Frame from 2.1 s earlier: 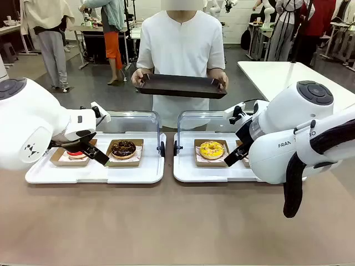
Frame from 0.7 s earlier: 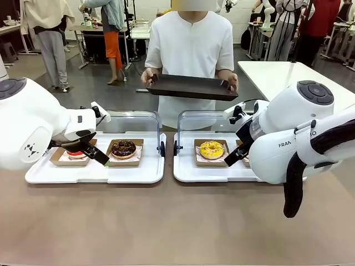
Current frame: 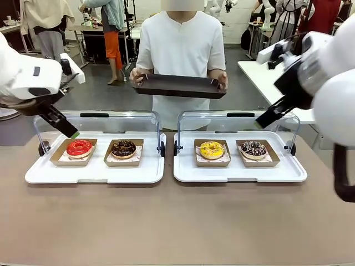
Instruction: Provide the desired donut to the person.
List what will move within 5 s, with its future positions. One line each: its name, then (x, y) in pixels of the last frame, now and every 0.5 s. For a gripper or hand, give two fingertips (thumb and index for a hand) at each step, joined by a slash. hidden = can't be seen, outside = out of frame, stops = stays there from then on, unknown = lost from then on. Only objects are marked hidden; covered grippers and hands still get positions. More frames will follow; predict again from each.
black serving tray: (180, 86) (178, 84) (174, 82) (172, 82) (172, 82) (172, 82) (172, 82) (171, 81) stops
hand on the left: (140, 76)/(137, 83) (138, 76)/(135, 83) (137, 72)/(133, 81) (137, 70)/(132, 80) stops
hand on the right: (220, 79)/(221, 88) (218, 78)/(220, 87) (214, 74)/(217, 84) (212, 73)/(216, 83) (211, 73)/(216, 83) (210, 73)/(216, 83) (210, 73)/(216, 83) (211, 72)/(216, 83) (217, 66)/(221, 76) (242, 48)/(245, 55) (257, 68)/(261, 81)
robot's left gripper: (78, 136)/(58, 118) (68, 136)/(47, 116) (73, 138)/(54, 122) (48, 111)/(53, 107) (8, 85)/(25, 81) outside/(7, 81) outside/(6, 90) stops
robot's right gripper: (277, 110)/(254, 126) (297, 110)/(273, 127) (292, 114)/(270, 127) (329, 87)/(332, 86) outside outside outside stops

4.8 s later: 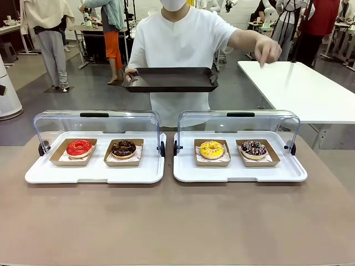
hand on the right: (257, 57)/(261, 67) (256, 85)/(260, 103) (254, 83)/(259, 100) (252, 82)/(257, 98) (253, 81)/(258, 97) (253, 81)/(258, 98) (250, 81)/(254, 98) (249, 82)/(254, 100) stops
robot's right gripper: outside outside outside outside (324, 97)/(329, 111) (284, 139)/(290, 160) (282, 152)/(286, 171) (279, 152)/(284, 171) (277, 155)/(283, 174) (266, 149)/(271, 166) (269, 148)/(274, 164)

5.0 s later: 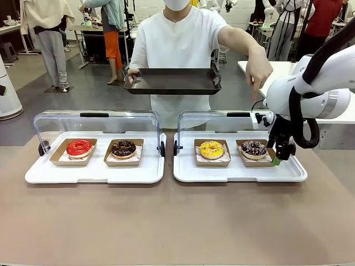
white-drizzled chocolate donut in paper box: (257, 152) (257, 152) (257, 152) (256, 152) (256, 152) (257, 152) (258, 152) (265, 151) (275, 150) (278, 124) (276, 102)
hand on the right: (250, 84)/(255, 101) (250, 84)/(255, 103) (250, 84)/(254, 102) (249, 83)/(254, 101) (248, 82)/(253, 99) (244, 76)/(249, 87) (239, 70)/(245, 76) (225, 70)/(230, 77) (213, 73)/(217, 84) stops
robot's right gripper: (269, 148)/(274, 164) (269, 153)/(275, 169) (268, 155)/(274, 171) (269, 156)/(275, 172) (271, 165)/(272, 169) (271, 166)/(272, 169) (272, 167)/(272, 167) (280, 162)/(280, 162) (295, 162)/(295, 162) (308, 145)/(308, 145) (299, 107)/(299, 108)

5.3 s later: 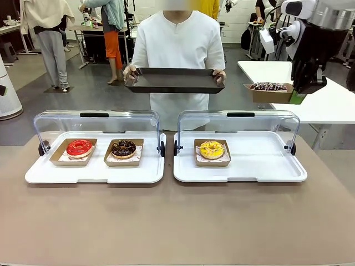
white-drizzled chocolate donut in paper box: (271, 93) (273, 92) (273, 92) (273, 92) (257, 82) (234, 77) (213, 82) (201, 85) (200, 85) (198, 86) (198, 89)
black serving tray: (175, 80) (172, 88) (170, 100) (170, 101) (170, 101) (169, 100) stops
hand on the left: (135, 70)/(133, 78) (132, 78)/(126, 84) (125, 88)/(119, 96) (124, 89)/(118, 97) (124, 89)/(119, 97) (124, 87)/(118, 96) stops
hand on the right: (213, 74)/(219, 82) (215, 78)/(221, 88) (217, 88)/(223, 100) (218, 89)/(223, 101) (218, 89)/(224, 101) (219, 88)/(225, 100) (220, 87)/(225, 99) stops
robot's right gripper: (293, 103)/(294, 103) (296, 102)/(296, 102) (296, 102)/(296, 102) (296, 102)/(296, 102) (285, 96)/(285, 96) (239, 92)/(240, 93) (221, 95)/(221, 96) (217, 93)/(217, 94) (216, 94)/(216, 94) (212, 94)/(212, 94) (212, 99)/(212, 99)

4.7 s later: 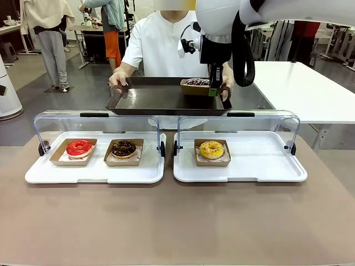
white-drizzled chocolate donut in paper box: (197, 86) (199, 90) (200, 93) (201, 95) (201, 96) (200, 96) (198, 97) (198, 97) (199, 97) (201, 94) (201, 90)
robot's right gripper: (211, 95)/(211, 95) (213, 101)/(213, 101) (214, 96)/(216, 106) (214, 93)/(216, 106) (214, 92)/(216, 105) (214, 91)/(217, 105) (214, 91)/(217, 105) (214, 91)/(217, 105) (214, 91)/(216, 104) (246, 64)/(248, 71) (289, 81)/(301, 86)

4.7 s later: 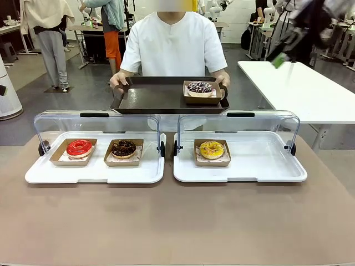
white-drizzled chocolate donut in paper box: (201, 92) (201, 89) (201, 87) (201, 85) (200, 85) (198, 86) (198, 86) (198, 87) (197, 87) (194, 87) (192, 88)
black serving tray: (170, 96) (172, 93) (173, 89) (175, 87) (174, 87) (172, 89) (171, 89) (172, 89) (170, 89) (168, 90) (166, 90)
hand on the left: (125, 84)/(120, 91) (130, 81)/(125, 89) (135, 79)/(130, 86) (140, 77)/(134, 84) (140, 77)/(134, 85) (139, 78)/(132, 85) (139, 78)/(132, 86) (140, 78)/(132, 86) (138, 78)/(131, 87) (135, 78)/(128, 87) (133, 78)/(125, 87)
hand on the right: (216, 82)/(222, 93) (215, 80)/(221, 90) (214, 79)/(219, 88) (213, 77)/(218, 87) (215, 75)/(220, 84) (224, 60)/(228, 68) (217, 58)/(219, 69) (207, 85)/(210, 102) (205, 90)/(208, 108) (204, 90)/(207, 108) (202, 89)/(206, 108)
robot's right gripper: (270, 62)/(276, 67) (296, 87)/(309, 93) (309, 82)/(320, 88) (313, 81)/(325, 88) (313, 82)/(326, 88) (313, 82)/(326, 88) (313, 82)/(326, 88) (313, 82)/(326, 88) (313, 82)/(326, 88) (312, 72)/(329, 80) (275, 80)/(303, 93)

